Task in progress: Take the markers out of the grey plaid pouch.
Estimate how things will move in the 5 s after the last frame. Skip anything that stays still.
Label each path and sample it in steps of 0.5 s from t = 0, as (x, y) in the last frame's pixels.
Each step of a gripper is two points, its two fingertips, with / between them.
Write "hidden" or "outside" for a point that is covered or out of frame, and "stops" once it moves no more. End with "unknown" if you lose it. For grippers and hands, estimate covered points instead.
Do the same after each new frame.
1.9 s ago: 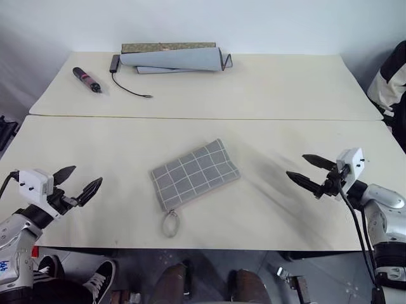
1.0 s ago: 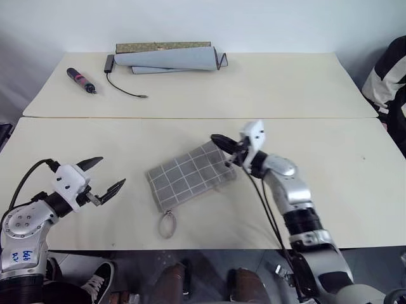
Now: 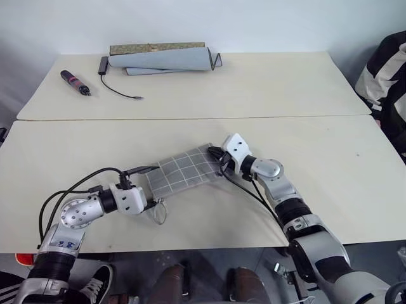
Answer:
grey plaid pouch: (186, 172) (186, 170) (191, 162) (195, 155) (203, 156) (197, 160) (195, 156) (209, 155) (215, 155) (218, 157) (219, 158)
left gripper: (160, 167)/(162, 199) (166, 177)/(163, 186) (173, 171)/(171, 175) (180, 163)/(178, 168) (187, 165)/(185, 169) (181, 171)/(179, 175) (179, 165)/(177, 169) (193, 164)/(191, 169) (199, 163)/(197, 167) (199, 164)/(197, 168) (201, 166)/(199, 169)
right gripper: (207, 149)/(210, 155) (210, 144)/(212, 151) (204, 167)/(200, 176) (192, 187)/(183, 196) (186, 191)/(183, 195) (215, 175)/(214, 178) (219, 175)/(217, 180) (201, 184)/(196, 195) (196, 188)/(188, 201) (201, 188)/(195, 199) (205, 189)/(200, 200)

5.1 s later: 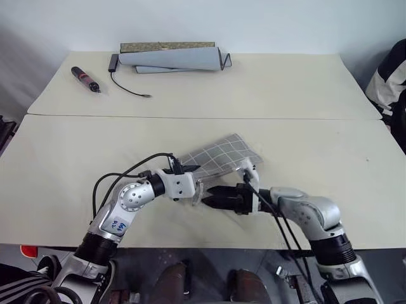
grey plaid pouch: (219, 158) (221, 158) (223, 158) (223, 158) (209, 161) (204, 167) (200, 161) (213, 157) (215, 162) (220, 166) (221, 166)
left gripper: (201, 166)/(199, 170) (202, 166)/(200, 170) (203, 166)/(201, 170) (204, 167)/(202, 170) (192, 172)/(190, 175) (185, 178)/(182, 182) (178, 171)/(178, 175) (181, 165)/(182, 170) (185, 167)/(187, 174) (193, 168)/(196, 175) (194, 168)/(196, 176)
right gripper: (206, 190)/(201, 200) (203, 190)/(197, 201) (199, 192)/(191, 203) (198, 191)/(197, 194) (228, 177)/(226, 180) (255, 167)/(253, 170) (274, 153)/(267, 161) (223, 155)/(223, 158) (213, 162)/(213, 166) (209, 166)/(210, 173) (212, 164)/(212, 176)

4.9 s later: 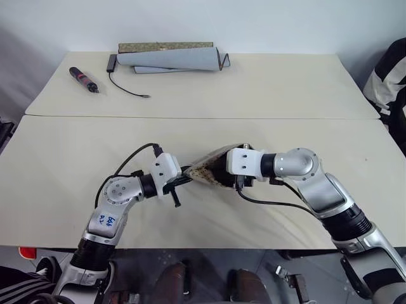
grey plaid pouch: (221, 166) (221, 167) (220, 169) (222, 168) (228, 167) (228, 166) (228, 167) (232, 168) stops
left gripper: (193, 167)/(196, 175) (194, 173)/(196, 180) (195, 179)/(197, 185) (198, 180)/(199, 185) (202, 176)/(203, 181) (207, 169)/(209, 173) (211, 161)/(213, 165) (212, 170)/(213, 174) stops
right gripper: (212, 163)/(213, 175) (210, 165)/(211, 177) (208, 167)/(210, 179) (210, 167)/(211, 179) (215, 163)/(216, 176) (217, 161)/(217, 175) (217, 159)/(217, 174) (219, 164)/(219, 173) stops

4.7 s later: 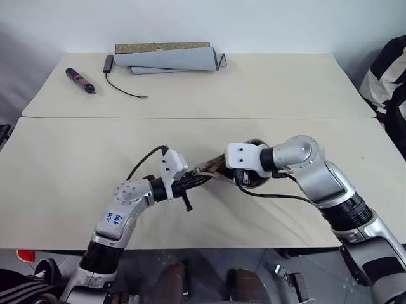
left gripper: (210, 173)/(212, 177) (211, 168)/(212, 172) (211, 164)/(213, 168) (210, 160)/(212, 163) (208, 155)/(210, 158) (211, 165)/(213, 168) stops
right gripper: (219, 163)/(219, 170) (219, 160)/(221, 171) (220, 158)/(222, 171) (219, 156)/(222, 171) (219, 154)/(221, 170) (216, 160)/(216, 166) stops

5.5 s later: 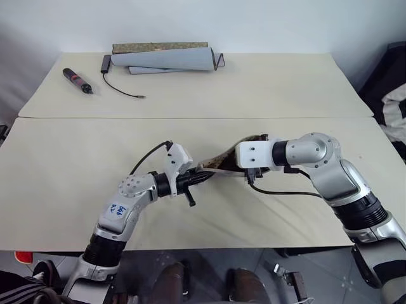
grey plaid pouch: (237, 158) (237, 160) (236, 163) (234, 168) (231, 168) (230, 168) (228, 164) (225, 159) (222, 152) (223, 151) (226, 153)
green highlighter: hidden hidden hidden hidden hidden hidden hidden (239, 153) (242, 140) (240, 149) (230, 156)
red-capped marker: hidden hidden hidden hidden hidden hidden hidden (229, 154) (227, 143) (228, 152) (224, 159)
left gripper: (214, 168)/(216, 172) (216, 169)/(218, 173) (218, 170)/(220, 173) (215, 174)/(217, 178) (212, 174)/(214, 178) (212, 175)/(214, 179) (208, 170)/(210, 173) (204, 163)/(206, 166) (202, 158)/(204, 161) (203, 160)/(205, 163) (205, 165)/(207, 169)
right gripper: (225, 156)/(222, 168) (227, 156)/(225, 171) (228, 158)/(228, 174) (225, 164)/(227, 177) (222, 165)/(224, 176) (220, 167)/(221, 175) (221, 161)/(221, 168) (226, 148)/(224, 158) (233, 133)/(229, 148) (234, 142)/(233, 156) (225, 150)/(225, 164)

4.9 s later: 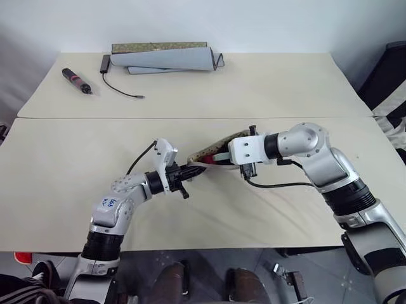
grey plaid pouch: (226, 152) (225, 156) (224, 159) (225, 158) (226, 158) (228, 159) (229, 159) (226, 151) (217, 146) (218, 146) (221, 148)
green highlighter: (230, 156) (232, 159) (233, 160) (235, 160) (236, 160) (238, 161) (238, 158) (252, 141) (307, 102) (287, 144) (279, 153)
red-capped marker: (223, 159) (227, 161) (230, 163) (230, 162) (230, 162) (231, 163) (232, 163) (227, 155) (216, 149) (217, 149) (219, 151)
left gripper: (205, 165)/(207, 168) (205, 167)/(207, 171) (205, 169)/(207, 173) (206, 169)/(208, 173) (207, 169)/(209, 173) (208, 169)/(209, 173) (209, 168)/(211, 172) (206, 160)/(208, 163) (195, 156)/(197, 158) (196, 156)/(198, 158) (199, 156)/(200, 159)
right gripper: (225, 149)/(225, 163) (225, 152)/(225, 167) (225, 154)/(225, 170) (225, 152)/(224, 169) (226, 153)/(225, 169) (227, 154)/(227, 169) (229, 153)/(228, 166) (246, 135)/(242, 146) (300, 90)/(295, 101) (282, 137)/(280, 145) (275, 129)/(263, 148)

